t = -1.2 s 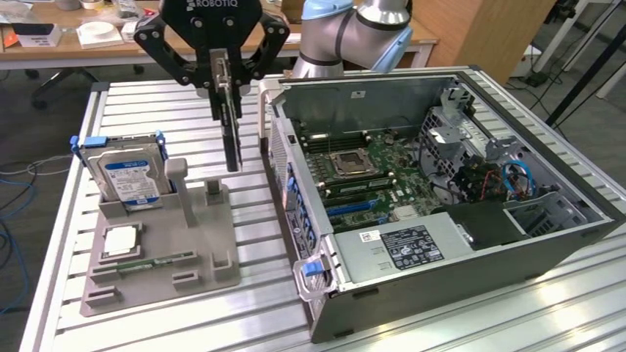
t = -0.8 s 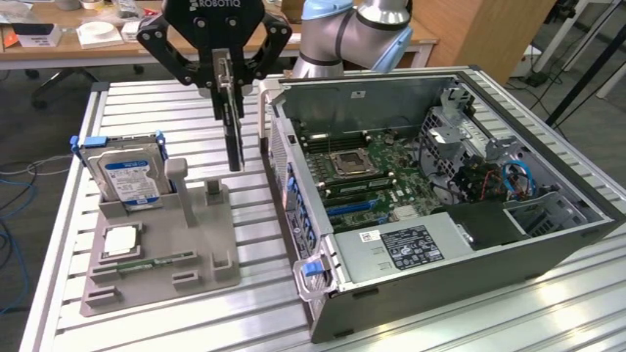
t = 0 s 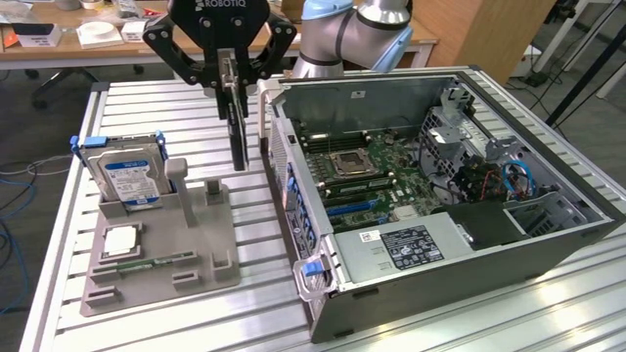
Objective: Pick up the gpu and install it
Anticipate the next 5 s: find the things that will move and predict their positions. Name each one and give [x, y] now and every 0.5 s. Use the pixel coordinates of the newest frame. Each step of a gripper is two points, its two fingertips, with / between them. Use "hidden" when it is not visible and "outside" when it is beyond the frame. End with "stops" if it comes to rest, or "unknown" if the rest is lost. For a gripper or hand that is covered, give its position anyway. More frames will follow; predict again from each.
graphics card: [236, 115] [238, 115] [241, 115] [244, 114] [246, 114] [249, 114] [251, 114] [253, 113] [255, 113] stops
gripper: [241, 115]/[226, 117] [244, 115]/[228, 117] [246, 115]/[231, 116] [249, 115]/[233, 116] [251, 114]/[236, 116] [253, 114]/[238, 116] [256, 114]/[240, 115] [257, 114]/[242, 115] [259, 114]/[244, 115] stops

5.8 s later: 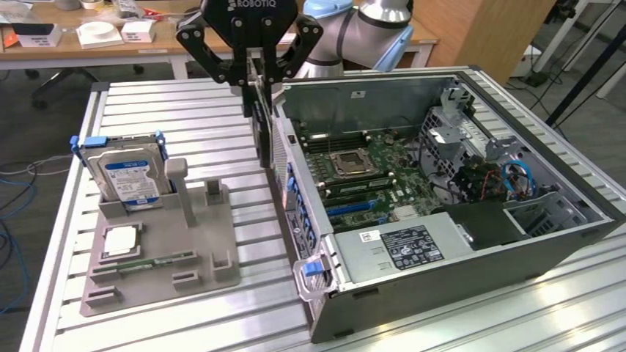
graphics card: [261, 112] [268, 112] [276, 111] [284, 110] [288, 110] [288, 110] [289, 110] [291, 110] [292, 110] stops
gripper: [265, 113]/[250, 115] [271, 113]/[256, 114] [279, 112]/[264, 113] [286, 111]/[271, 113] [289, 111]/[275, 112] [289, 111]/[275, 112] [289, 111]/[275, 112] [290, 111]/[276, 112] [293, 111]/[279, 112] stops

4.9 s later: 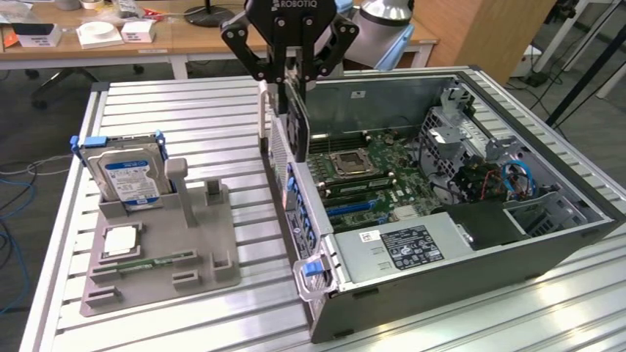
graphics card: [296, 110] [298, 110] [300, 110] [302, 110] [305, 109] [307, 109] [309, 109] [311, 109] [312, 109] [316, 108] [324, 108]
gripper: [297, 110]/[283, 111] [299, 110]/[285, 111] [301, 110]/[287, 111] [302, 110]/[288, 111] [304, 110]/[290, 111] [306, 109]/[292, 111] [309, 109]/[295, 110] [309, 109]/[295, 110] [311, 109]/[297, 110] [315, 108]/[301, 110] [323, 108]/[309, 109]

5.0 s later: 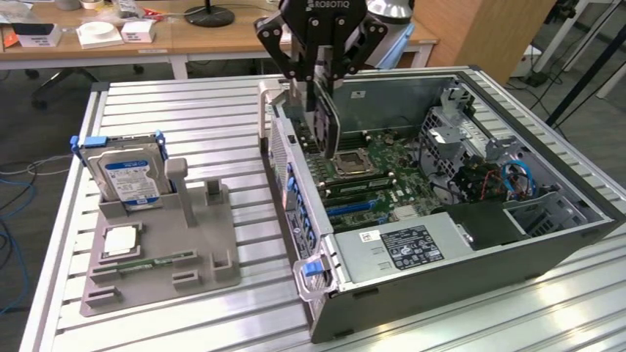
graphics card: [324, 108] [333, 107] [342, 106] [351, 105] [360, 105] [371, 103] [383, 102] [397, 101] [410, 100] [420, 99] [428, 99]
gripper: [323, 108]/[309, 109] [332, 107]/[318, 108] [341, 106]/[327, 107] [349, 105]/[336, 107] [358, 104]/[345, 106] [370, 103]/[357, 105] [381, 102]/[368, 103] [396, 101]/[384, 102] [409, 100]/[397, 101] [421, 98]/[410, 99] [430, 97]/[419, 98]

